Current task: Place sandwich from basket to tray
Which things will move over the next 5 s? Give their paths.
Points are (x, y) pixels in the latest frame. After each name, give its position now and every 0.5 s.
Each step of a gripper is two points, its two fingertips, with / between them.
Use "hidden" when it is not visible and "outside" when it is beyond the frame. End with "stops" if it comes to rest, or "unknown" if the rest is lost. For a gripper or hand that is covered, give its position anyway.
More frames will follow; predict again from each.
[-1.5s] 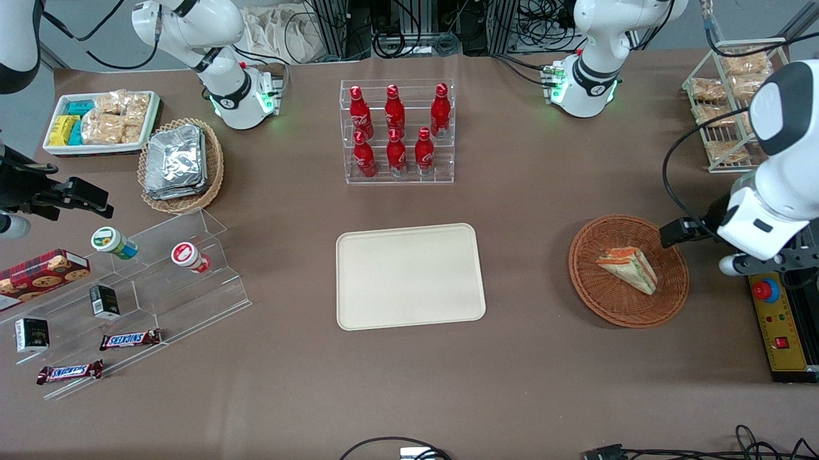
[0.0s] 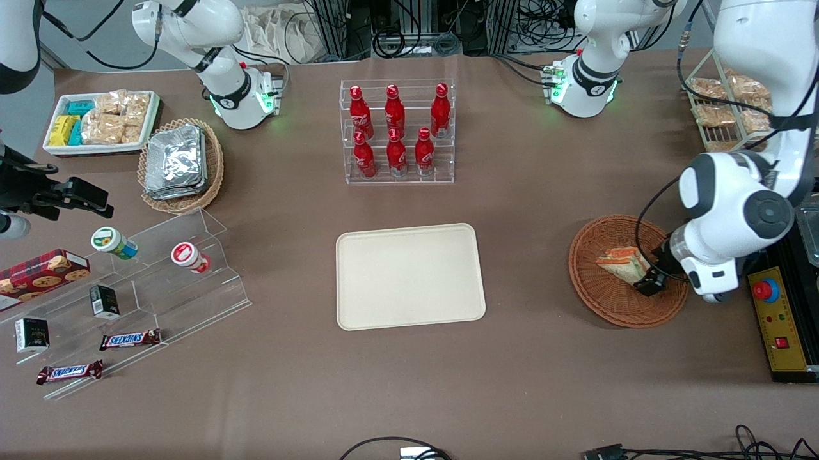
wrapped triangular sandwich: (630, 268) (645, 270) (659, 272) (674, 273) (630, 285) (539, 284) hidden hidden hidden (452, 279) (452, 279)
gripper: (640, 285)/(656, 254) (626, 277)/(641, 249) (631, 273)/(640, 258) (680, 269)/(684, 266) (655, 277)/(661, 275) (531, 269)/(537, 268) (473, 264)/(478, 264) (453, 270)/(459, 270) (444, 272)/(468, 270) (455, 275)/(493, 267) (503, 249)/(542, 240)

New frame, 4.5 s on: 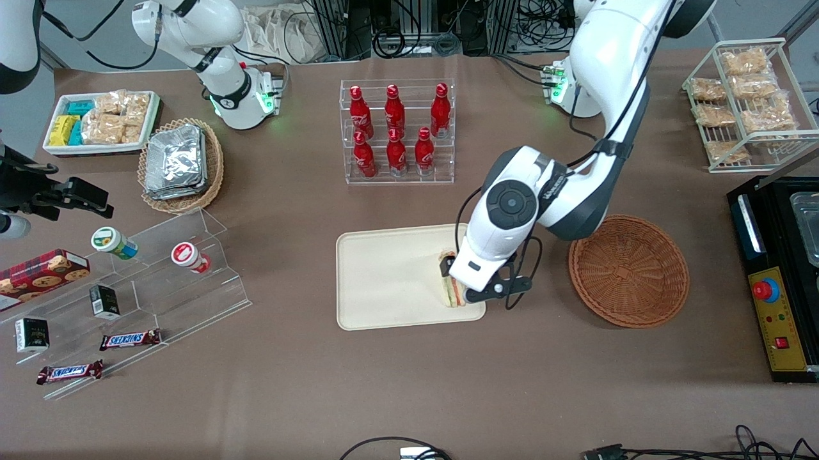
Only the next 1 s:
gripper: (455, 275)/(493, 267) (503, 249)/(541, 241) (602, 247)/(645, 237)

